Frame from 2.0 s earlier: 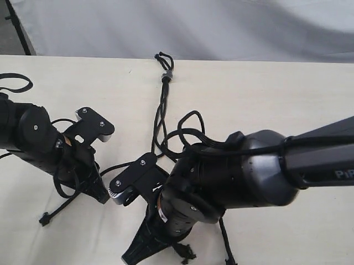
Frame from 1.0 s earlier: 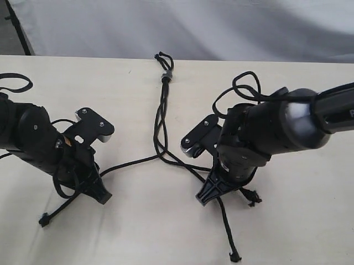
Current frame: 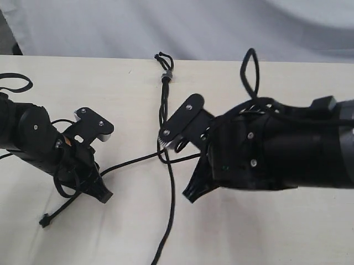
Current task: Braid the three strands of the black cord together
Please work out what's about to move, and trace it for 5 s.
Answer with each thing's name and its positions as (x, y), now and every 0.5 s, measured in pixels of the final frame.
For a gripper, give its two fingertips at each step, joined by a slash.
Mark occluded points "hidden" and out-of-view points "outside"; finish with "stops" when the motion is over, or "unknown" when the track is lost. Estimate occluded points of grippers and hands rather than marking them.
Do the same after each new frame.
black three-strand cord: (159, 155) (164, 153) (164, 153) (164, 153) (163, 154) (159, 156) (155, 157) (152, 158) (160, 163) stops
robot's left gripper: (103, 178)/(104, 179) (100, 175)/(108, 181) (103, 178)/(128, 194) (202, 195)/(232, 220) (225, 212)/(256, 239) (199, 232)/(201, 234) (131, 171)/(132, 173) (100, 164)/(101, 165) (146, 226)/(146, 228) (112, 189)/(113, 191) (116, 199)/(117, 201)
robot's right gripper: (232, 148)/(233, 147) (252, 151)/(254, 150) (263, 145)/(292, 127) (300, 126)/(335, 119) (289, 123)/(322, 119) (288, 124)/(321, 119) (264, 128)/(295, 119) (252, 130)/(282, 120) (247, 127)/(277, 117) stops

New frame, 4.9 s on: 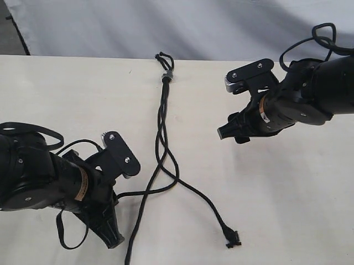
black three-strand cord: (160, 165) (160, 165) (160, 166) (160, 166) (160, 166) (160, 166) (163, 164) (164, 163) (153, 168) stops
robot's left gripper: (118, 198)/(119, 200) (100, 188)/(122, 214) (71, 180)/(98, 196) (70, 181)/(97, 196) (70, 182)/(97, 197) (68, 183)/(95, 198) (65, 184)/(93, 199) stops
robot's right gripper: (247, 127)/(277, 117) (231, 133)/(262, 126) (143, 204)/(175, 180) (125, 235)/(159, 212) (111, 247)/(147, 224) (143, 240)/(144, 239) (217, 155)/(218, 154) (221, 167)/(222, 167) (179, 215)/(179, 215) (181, 193)/(181, 192) (192, 195)/(193, 195)

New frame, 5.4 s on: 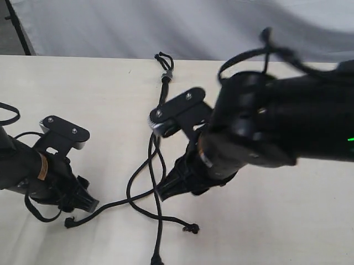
robot's left gripper: (64, 181)/(91, 196) (60, 128)/(61, 128) (29, 102)/(30, 102) outside outside outside outside stops
robot's right gripper: (199, 172)/(223, 158) (288, 86)/(288, 86) outside outside outside outside outside outside outside (320, 105)/(320, 105) (259, 199)/(259, 199)

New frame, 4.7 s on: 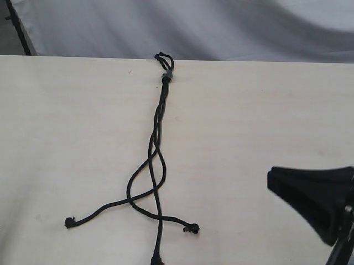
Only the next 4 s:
robot's right gripper: (281, 157)/(281, 157) (263, 212)/(263, 212) (345, 144)/(345, 144) outside outside stops

